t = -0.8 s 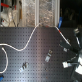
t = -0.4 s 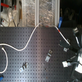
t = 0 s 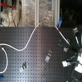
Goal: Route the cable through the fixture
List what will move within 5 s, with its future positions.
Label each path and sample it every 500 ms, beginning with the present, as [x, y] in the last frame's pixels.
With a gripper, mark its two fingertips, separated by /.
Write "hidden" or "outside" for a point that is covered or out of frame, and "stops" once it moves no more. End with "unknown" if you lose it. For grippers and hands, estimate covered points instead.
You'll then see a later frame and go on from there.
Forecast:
robot's right gripper: [73, 52]/[74, 51] [71, 50]/[71, 49] [66, 51]/[66, 51] [60, 52]/[60, 52] [65, 52]/[65, 52] [70, 50]/[70, 49] [70, 44]/[71, 43] [68, 42]/[68, 41] [70, 46]/[70, 46] [68, 46]/[69, 45] [68, 45]/[68, 45]

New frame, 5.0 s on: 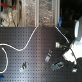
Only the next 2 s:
white cable with red marks: [32, 34] [32, 34] [33, 33] [33, 32] [34, 31]
robot's right gripper: [68, 45]/[68, 45] [68, 43]/[68, 43] [66, 43]/[66, 42] [64, 44]/[65, 43] [63, 42]/[63, 41]

